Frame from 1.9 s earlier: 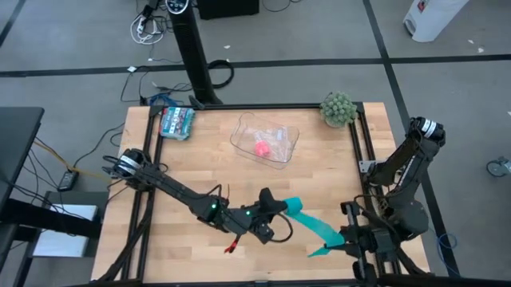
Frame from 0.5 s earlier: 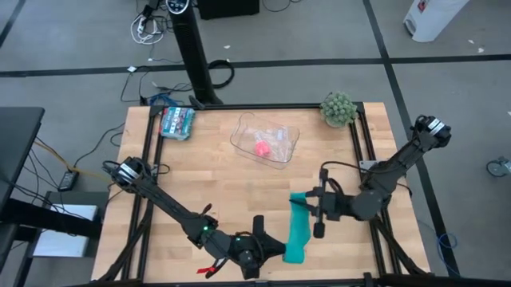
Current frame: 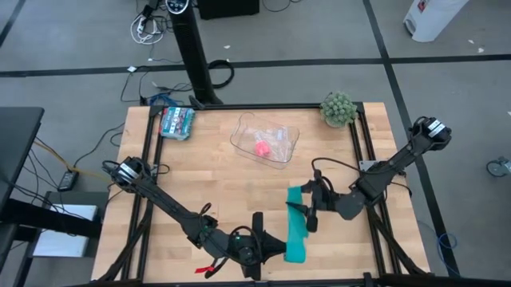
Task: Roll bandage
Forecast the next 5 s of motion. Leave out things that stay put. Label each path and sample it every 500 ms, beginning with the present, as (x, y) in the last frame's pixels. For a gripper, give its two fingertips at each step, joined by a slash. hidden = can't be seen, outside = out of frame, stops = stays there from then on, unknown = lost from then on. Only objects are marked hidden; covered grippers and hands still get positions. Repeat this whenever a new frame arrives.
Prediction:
teal bandage: (295, 227) (297, 223) (295, 218) (300, 237) (298, 257) (293, 253) (290, 227) (289, 213) (288, 203) (288, 195) (288, 193)
robot's left gripper: (289, 248)/(289, 249) (290, 240)/(290, 241) (289, 241)/(289, 242) (288, 245)/(288, 246) (287, 247)/(287, 248) (287, 240)/(287, 241) (280, 207)/(281, 208) (281, 189)/(281, 190) (281, 183)/(282, 185) stops
robot's right gripper: (286, 202)/(288, 189) (288, 205)/(289, 193) (293, 188)/(292, 184) (300, 163)/(299, 162) (303, 150)/(303, 150) (300, 165)/(297, 160) (295, 197)/(292, 188) (294, 211)/(293, 199) (293, 202)/(295, 191) (285, 204)/(287, 193) (278, 197)/(285, 189)

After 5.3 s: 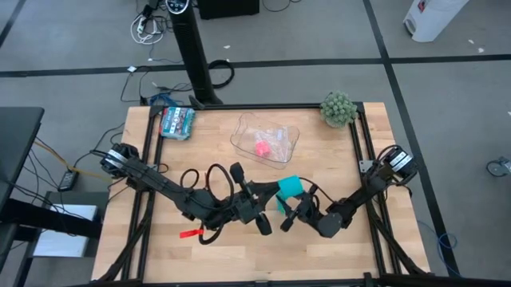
teal bandage: (288, 191) (289, 194) (288, 202) (289, 218) (293, 232) (293, 234) (292, 233) (286, 229) stops
robot's left gripper: (282, 182)/(283, 183) (282, 183)/(282, 184) (281, 191)/(281, 193) (279, 189)/(279, 190) (275, 194)/(275, 194) (278, 220)/(278, 220) (279, 240)/(279, 240) (275, 254)/(275, 254) (275, 257)/(275, 257) (278, 250)/(278, 250) (278, 249)/(278, 249)
robot's right gripper: (277, 196)/(282, 188) (274, 192)/(274, 192) (276, 220)/(276, 220) (289, 263)/(289, 263) (305, 285)/(305, 285) (312, 270)/(312, 270) (302, 229)/(302, 229) (280, 196)/(280, 196) (273, 205)/(272, 201) (281, 212)/(276, 205) (286, 200)/(284, 199)

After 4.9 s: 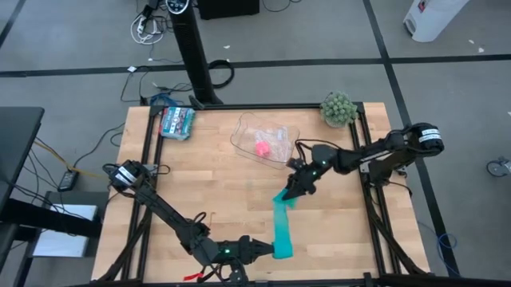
teal bandage: (283, 226) (281, 238) (282, 252) (281, 234) (278, 224) (281, 217) (284, 211) (286, 207) (288, 212) (293, 203) (299, 206)
robot's left gripper: (278, 250)/(278, 250) (277, 250)/(277, 250) (278, 248)/(278, 248) (275, 234)/(275, 234) (271, 223)/(271, 223) (275, 214)/(276, 214) (278, 215)/(278, 216) (278, 222)/(278, 222) (279, 216)/(280, 217) (284, 197)/(284, 197) (292, 192)/(292, 193)
robot's right gripper: (282, 199)/(280, 197) (293, 191)/(289, 191) (287, 189)/(282, 186) (291, 215)/(285, 208) (292, 223)/(287, 212) (283, 223)/(280, 212) (279, 199)/(279, 198) (289, 167)/(289, 167) (284, 196)/(284, 196) (289, 219)/(289, 219) (295, 237)/(295, 237)

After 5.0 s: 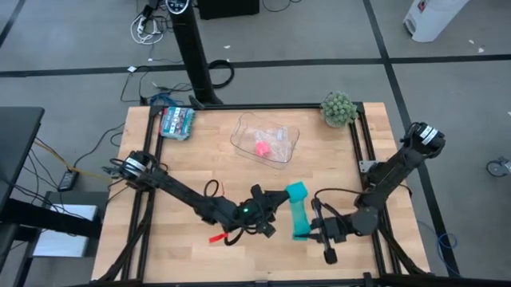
teal bandage: (299, 206) (302, 223) (293, 225) (282, 228) (278, 243) (278, 233) (278, 228) (280, 225) (285, 213) (291, 201) (291, 200)
robot's left gripper: (292, 192)/(292, 193) (291, 206)/(291, 207) (289, 232)/(289, 232) (279, 243)/(279, 244) (272, 240)/(272, 241) (271, 231)/(271, 232) (272, 227)/(272, 227) (274, 224)/(274, 224) (275, 227)/(275, 227) (278, 227)/(278, 227) (283, 232)/(283, 232)
robot's right gripper: (295, 237)/(295, 237) (300, 247)/(300, 247) (284, 221)/(283, 212) (277, 208)/(279, 193) (279, 212)/(280, 198) (284, 228)/(282, 214) (283, 229)/(280, 215) (273, 215)/(273, 213) (280, 171)/(280, 171) (302, 144)/(302, 144) (290, 147)/(290, 147)

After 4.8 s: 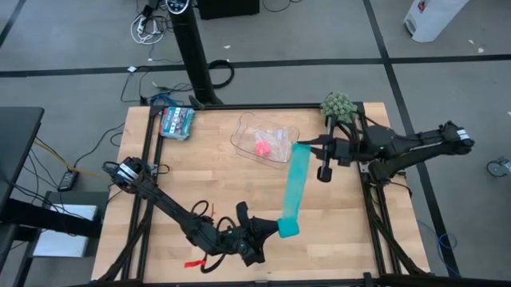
teal bandage: (294, 194) (287, 210) (284, 213) (290, 211) (291, 216) (289, 222) (288, 228) (284, 232) (282, 231) (281, 226) (279, 232)
robot's left gripper: (281, 225)/(282, 226) (282, 242)/(282, 243) (277, 224)/(278, 225) (283, 205)/(283, 205) (282, 199)/(282, 199) (279, 201)/(280, 201) (282, 223)/(282, 223) (277, 238)/(277, 238) stops
robot's right gripper: (297, 143)/(297, 143) (280, 155)/(280, 155) (280, 184)/(280, 184) (287, 218)/(287, 218) (297, 252)/(297, 252) (309, 272)/(309, 272) (295, 236)/(295, 236) (279, 225)/(279, 225) (274, 220)/(274, 218) (272, 213)/(271, 205) (275, 211)/(274, 208)

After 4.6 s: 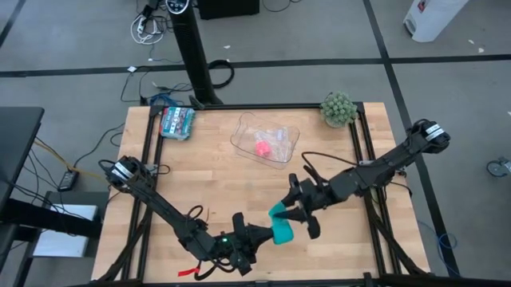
teal bandage: (281, 225) (279, 234) (276, 242) (280, 240) (281, 235) (279, 231) (275, 233) (272, 234) (272, 236) (274, 235) (282, 233)
robot's left gripper: (276, 233)/(276, 233) (275, 234)/(275, 235) (277, 244)/(277, 245) (276, 240)/(276, 240) (273, 231)/(273, 232) (272, 225)/(273, 225) (266, 231)/(266, 232) (263, 230)/(263, 231) (264, 233)/(264, 234) (264, 233)/(264, 234) (269, 219)/(269, 219)
robot's right gripper: (274, 215)/(271, 208) (275, 209)/(274, 206) (282, 192)/(282, 192) (284, 207)/(282, 201) (297, 211)/(297, 206) (292, 222)/(292, 222) (291, 222)/(291, 222) (290, 232)/(290, 228) (282, 235)/(282, 225) (279, 240)/(279, 239) (294, 265)/(294, 265)

